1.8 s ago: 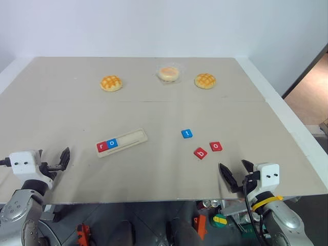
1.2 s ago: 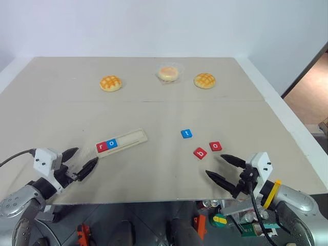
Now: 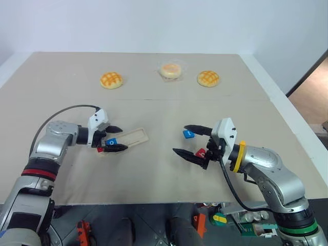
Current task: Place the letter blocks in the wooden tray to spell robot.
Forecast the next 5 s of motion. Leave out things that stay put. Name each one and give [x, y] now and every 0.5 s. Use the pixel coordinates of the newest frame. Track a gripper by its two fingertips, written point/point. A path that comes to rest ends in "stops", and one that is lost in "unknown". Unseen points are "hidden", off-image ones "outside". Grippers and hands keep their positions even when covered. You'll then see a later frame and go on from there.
wooden tray: [121, 142] [121, 142] [135, 146] [154, 151] stops
red letter r block: [101, 147] hidden hidden hidden hidden [135, 151] stops
blue letter o block: [111, 142] [112, 141] [125, 144] [144, 148] stops
red letter b block: [200, 153] [200, 153] [200, 153] [200, 153] [200, 153] [200, 153] [200, 153] [200, 152] [196, 148] [189, 137] [195, 143]
left gripper: [123, 131]/[128, 147] [122, 131]/[128, 147] [136, 136]/[139, 153] [157, 143]/[156, 161] [158, 143]/[159, 162] [156, 134]/[156, 159] [156, 144]/[156, 170] [155, 153]/[156, 180] [153, 158]/[155, 187] [147, 154]/[152, 181] [149, 155]/[153, 183]
right gripper: [183, 127]/[172, 149] [183, 130]/[172, 151] [185, 132]/[173, 152] [188, 131]/[178, 152] [191, 133]/[180, 153] [199, 137]/[185, 154] [200, 141]/[188, 154] [202, 145]/[191, 154] [199, 145]/[190, 150] [193, 134]/[184, 140] [199, 139]/[190, 144]

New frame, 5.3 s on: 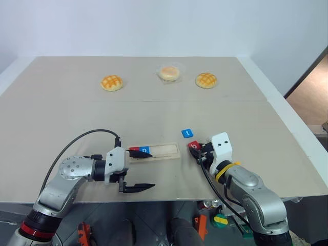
red letter b block: [194, 147] [192, 152] [190, 156] [190, 156] [192, 157] [192, 159] [191, 162] [183, 152] [158, 146] [156, 148] [155, 149]
left gripper: [153, 156]/[156, 184] [153, 158]/[155, 187] [151, 160]/[154, 189] [153, 162]/[154, 191] [151, 165]/[153, 194] [150, 163]/[153, 192] [150, 159]/[154, 186] [142, 149]/[151, 173] [134, 143]/[146, 163] stops
right gripper: [198, 143]/[189, 148] [196, 149]/[186, 153] [195, 152]/[181, 159] [191, 132]/[184, 156] [184, 147]/[190, 170] [185, 154]/[192, 174] [189, 157]/[191, 169] [182, 147]/[182, 158] [157, 140]/[156, 151] [155, 143]/[154, 153] [154, 141]/[153, 153]

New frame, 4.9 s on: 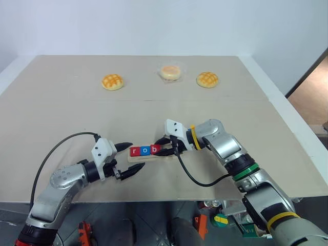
red letter o block: hidden [216, 146] hidden hidden hidden [216, 146] [216, 146] [216, 146] [214, 146] [197, 145] [192, 147]
left gripper: [133, 143]/[146, 162] [134, 144]/[146, 163] [137, 143]/[149, 163] [138, 144]/[149, 164] [138, 145]/[149, 166] [141, 146]/[151, 167] [147, 145]/[156, 168] [154, 143]/[163, 168] [155, 147]/[165, 172] [155, 148]/[164, 174] [155, 150]/[163, 176]
right gripper: [154, 143]/[153, 154] [154, 131]/[152, 149] [157, 139]/[156, 144] [156, 140]/[155, 141] [155, 138]/[155, 139] [178, 116]/[168, 122] [212, 124]/[194, 127] [222, 141]/[206, 142] [219, 143]/[208, 146] [202, 141]/[191, 145] [198, 138]/[187, 145]

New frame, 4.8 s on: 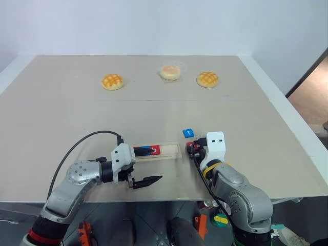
red letter o block: [192, 146] [193, 147] [193, 148] [194, 148] [193, 150] [193, 152] [193, 156] [192, 151] [179, 143] [167, 143] [164, 147]
left gripper: [154, 151]/[163, 176] [155, 150]/[163, 176] [156, 151]/[163, 178] [155, 153]/[162, 180] [154, 153]/[162, 179] [155, 152]/[162, 178] [155, 151]/[163, 176] [154, 149]/[162, 175] [147, 146]/[157, 169] [140, 143]/[151, 164] [138, 142]/[150, 162]
right gripper: [197, 141]/[187, 147] [200, 133]/[187, 144] [195, 133]/[188, 151] [191, 140]/[190, 161] [192, 144]/[191, 163] [193, 146]/[190, 163] [193, 150]/[191, 162] [194, 146]/[190, 156] [180, 137]/[177, 148] [167, 138]/[166, 148] [164, 141]/[163, 152]

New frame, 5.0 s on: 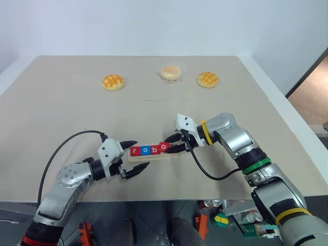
left gripper: [138, 142]/[150, 162] [137, 142]/[150, 162] [139, 143]/[151, 164] [141, 144]/[153, 166] [143, 145]/[154, 167] [143, 145]/[154, 168] [143, 145]/[154, 167] [143, 143]/[155, 165] [147, 141]/[158, 163] [150, 140]/[162, 161] [151, 139]/[164, 159]
right gripper: [164, 141]/[163, 152] [167, 142]/[166, 153] [169, 140]/[167, 148] [172, 137]/[169, 144] [173, 141]/[172, 143] [170, 147]/[170, 148] [175, 136]/[172, 142] [189, 125]/[176, 131] [194, 125]/[179, 128] [194, 129]/[180, 131] [194, 132]/[182, 135]

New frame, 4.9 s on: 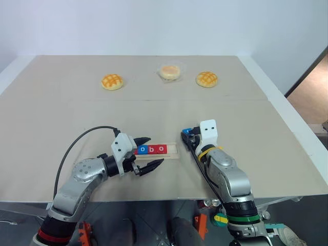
blue letter t block: [188, 133] [191, 145] [194, 155] [195, 155] [195, 155] [195, 157] [196, 159] [194, 160] [190, 159] [176, 145] [173, 147]
left gripper: [151, 139]/[165, 159] [151, 141]/[164, 162] [152, 143]/[164, 164] [154, 144]/[165, 167] [158, 146]/[168, 171] [157, 146]/[167, 171] [157, 147]/[167, 172] [156, 147]/[166, 172] [155, 145]/[165, 170] [147, 139]/[160, 160] [146, 140]/[160, 159]
right gripper: [193, 129]/[181, 132] [197, 141]/[185, 145] [201, 150]/[187, 154] [201, 146]/[188, 155] [197, 138]/[194, 159] [196, 144]/[194, 165] [195, 150]/[193, 171] [194, 154]/[192, 172] [192, 153]/[190, 166] [178, 139]/[176, 150] [174, 142]/[173, 152]

